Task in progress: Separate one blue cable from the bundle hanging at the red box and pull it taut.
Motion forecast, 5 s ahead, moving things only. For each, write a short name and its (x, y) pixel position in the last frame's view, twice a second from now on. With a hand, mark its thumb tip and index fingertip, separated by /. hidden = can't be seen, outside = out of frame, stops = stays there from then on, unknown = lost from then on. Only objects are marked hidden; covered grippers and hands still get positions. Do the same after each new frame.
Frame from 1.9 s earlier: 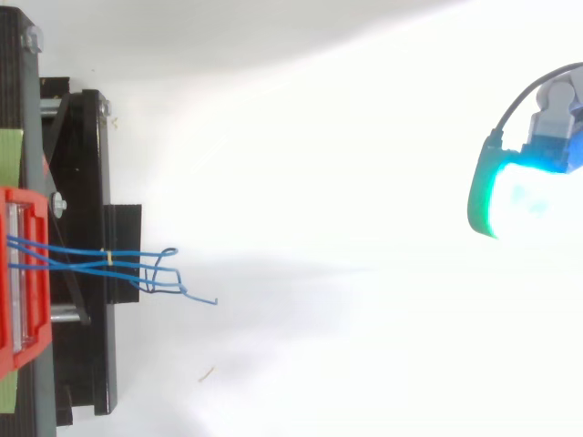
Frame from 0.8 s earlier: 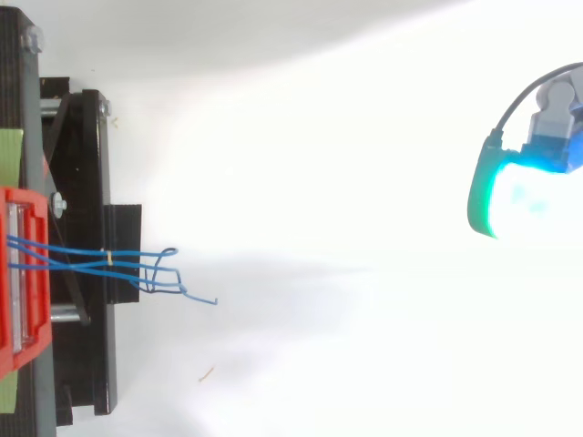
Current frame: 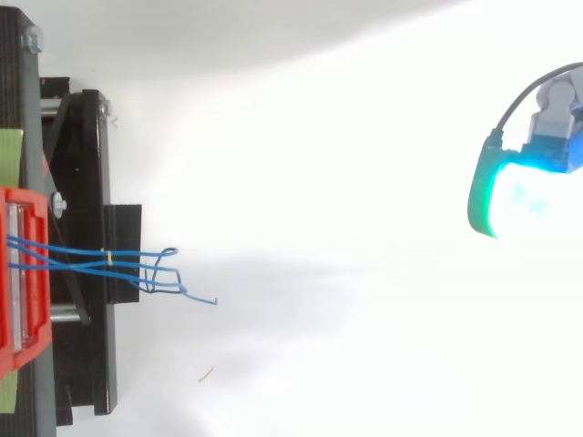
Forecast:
blue cable bundle: (111, 269) (111, 269) (111, 269) (111, 269) (111, 269) (111, 269) (111, 269) (112, 272) (116, 276) stops
robot hand: (581, 282)/(515, 239) (581, 282)/(518, 239) (504, 261)/(427, 218) (385, 245)/(319, 207) (276, 257)/(222, 224) (213, 262)/(168, 236) (187, 272)/(142, 249) (177, 296)/(125, 272) (177, 317)/(117, 292) (179, 327)/(112, 302) (179, 327)/(111, 303)

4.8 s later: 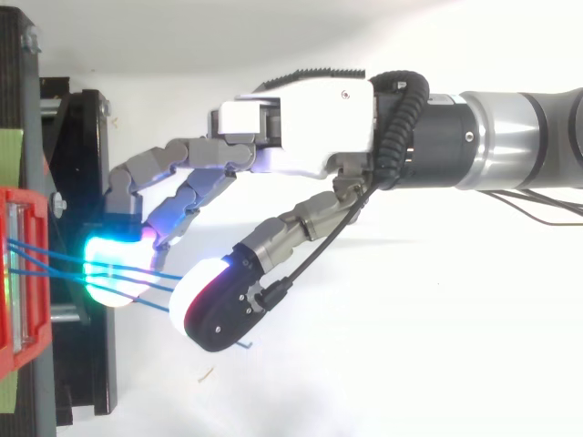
blue cable bundle: (120, 280) (117, 277) (114, 273) (115, 270) (122, 267) (130, 264) (135, 262) (139, 261) (138, 262) (137, 263) (139, 273)
robot hand: (179, 330)/(110, 304) (179, 324)/(113, 300) (179, 318)/(116, 296) (179, 318)/(119, 298) (185, 318)/(129, 298) (191, 319)/(140, 299) (186, 315)/(145, 299) (179, 310)/(149, 300) (174, 310)/(151, 302) (170, 309)/(153, 304) (194, 336)/(157, 314)

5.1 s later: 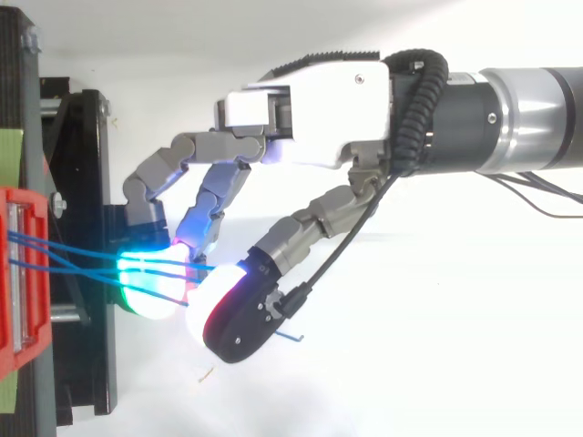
robot hand: (200, 342)/(158, 317) (192, 337)/(163, 320) (213, 361)/(174, 328) (194, 337)/(173, 330) (204, 340)/(180, 315) (205, 333)/(172, 305) (192, 319)/(171, 302) (190, 318)/(179, 303) (189, 318)/(183, 303) (182, 314)/(179, 304) (193, 322)/(177, 306)

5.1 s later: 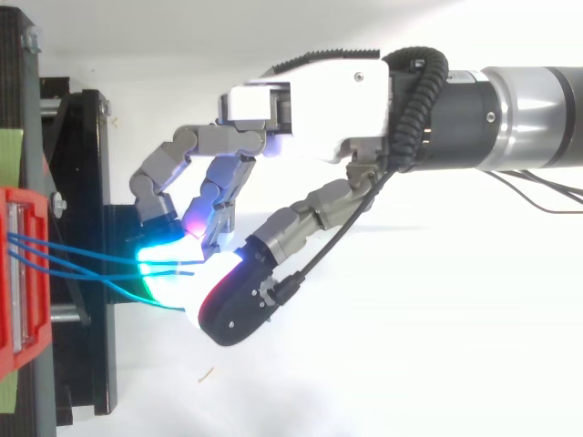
robot hand: (195, 324)/(177, 307) (194, 326)/(176, 308) (193, 328)/(175, 310) (198, 331)/(176, 310) (192, 325)/(177, 310) (195, 330)/(180, 310) (201, 333)/(182, 312) (192, 324)/(184, 312) (190, 323)/(187, 310) (194, 318)/(188, 307) (195, 317)/(190, 305)

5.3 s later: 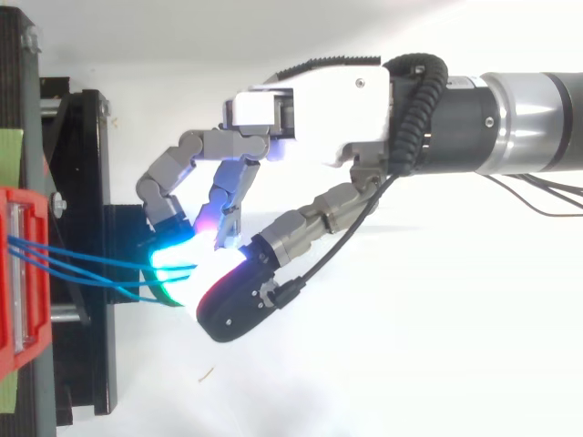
robot hand: (192, 320)/(190, 305) (209, 332)/(192, 306) (195, 317)/(191, 306) (195, 322)/(190, 308) (200, 326)/(191, 309) (200, 323)/(192, 307) (198, 323)/(188, 305) (191, 319)/(187, 305) (196, 330)/(186, 308) (196, 322)/(185, 308) (195, 319)/(184, 308)

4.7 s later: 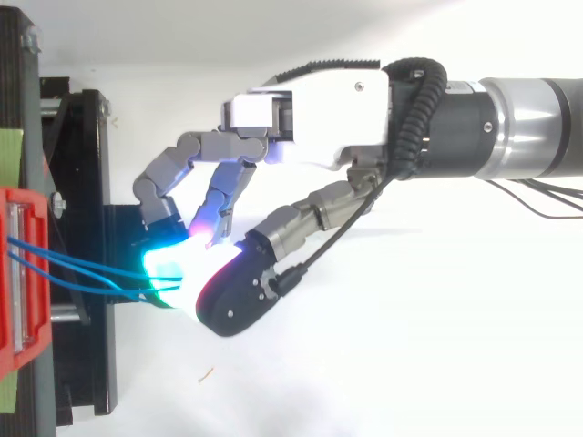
blue cable bundle: (130, 282) (130, 282) (130, 281) (130, 282) (129, 286) (128, 290) (126, 291) (126, 293) stops
robot hand: (193, 314)/(184, 308) (196, 322)/(183, 307) (199, 330)/(183, 307) (201, 335)/(181, 308) (201, 337)/(177, 312) (201, 340)/(173, 315) (194, 339)/(167, 314) (195, 338)/(165, 314) (187, 332)/(165, 315) (193, 339)/(166, 316) (206, 348)/(171, 319)

